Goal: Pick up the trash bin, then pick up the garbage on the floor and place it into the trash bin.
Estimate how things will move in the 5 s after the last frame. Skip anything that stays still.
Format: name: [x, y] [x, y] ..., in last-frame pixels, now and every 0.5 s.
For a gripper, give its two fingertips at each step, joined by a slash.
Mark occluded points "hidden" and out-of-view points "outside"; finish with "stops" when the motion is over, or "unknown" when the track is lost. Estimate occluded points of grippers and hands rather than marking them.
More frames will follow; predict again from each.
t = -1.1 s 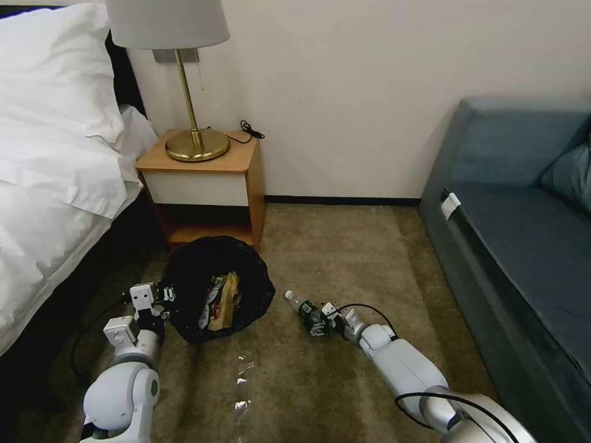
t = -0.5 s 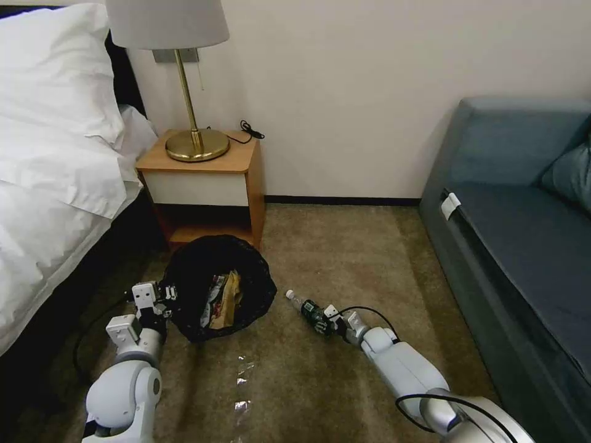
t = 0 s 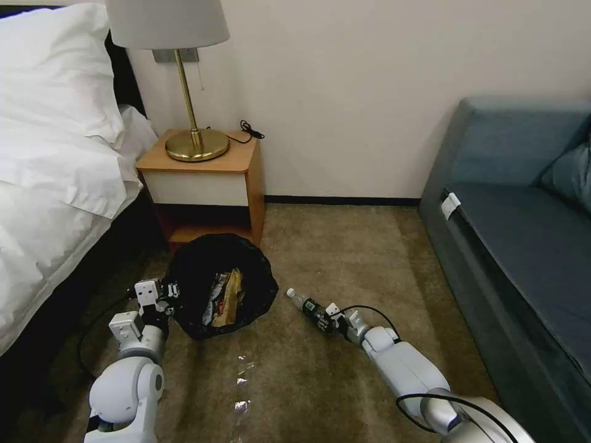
white trash bin with black liner: [223, 286] [216, 287] [223, 281] [223, 278] [225, 274] stops
plastic bottle with green label: [312, 311] [315, 294] [327, 283] [334, 259] [323, 224] [283, 202] [250, 207] [228, 223] [226, 244] [224, 273] [220, 278]
robot's left gripper: [173, 275]/[175, 275] [166, 276]/[168, 275] [172, 270]/[174, 270] [170, 266]/[172, 266] [174, 263]/[177, 263] [176, 265]/[178, 264] [177, 261]/[179, 261] stops
robot's right gripper: [320, 310]/[313, 316] [323, 295]/[316, 301] [334, 288]/[327, 292] [345, 264]/[336, 267] [334, 233]/[324, 235] [296, 211]/[285, 215] [257, 214]/[245, 221] [242, 235]/[230, 243] [238, 248]/[227, 256] [244, 245]/[217, 266] [248, 232]/[215, 257]

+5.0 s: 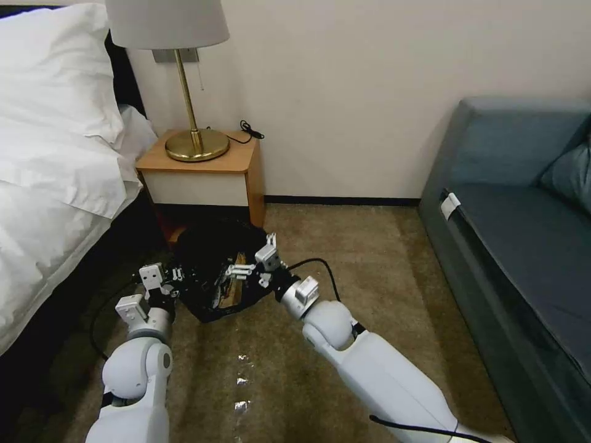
robot's left gripper: [178, 260]/[180, 259] [174, 257]/[176, 257] [174, 254]/[176, 254] [173, 262]/[175, 262] [178, 268]/[180, 267] [183, 271]/[185, 270] [183, 272]/[189, 269] [169, 266]/[190, 255] [156, 241]/[191, 231] [152, 236]/[191, 233] [160, 232]/[198, 231]
robot's right gripper: [248, 232]/[215, 257] [273, 205]/[238, 226] [352, 199]/[315, 206] [412, 208]/[372, 209] [428, 220]/[388, 221] [431, 229]/[390, 230] [430, 233]/[392, 236] [428, 235]/[387, 238] [429, 238]/[388, 241] [439, 240]/[396, 241] [443, 240]/[401, 240]

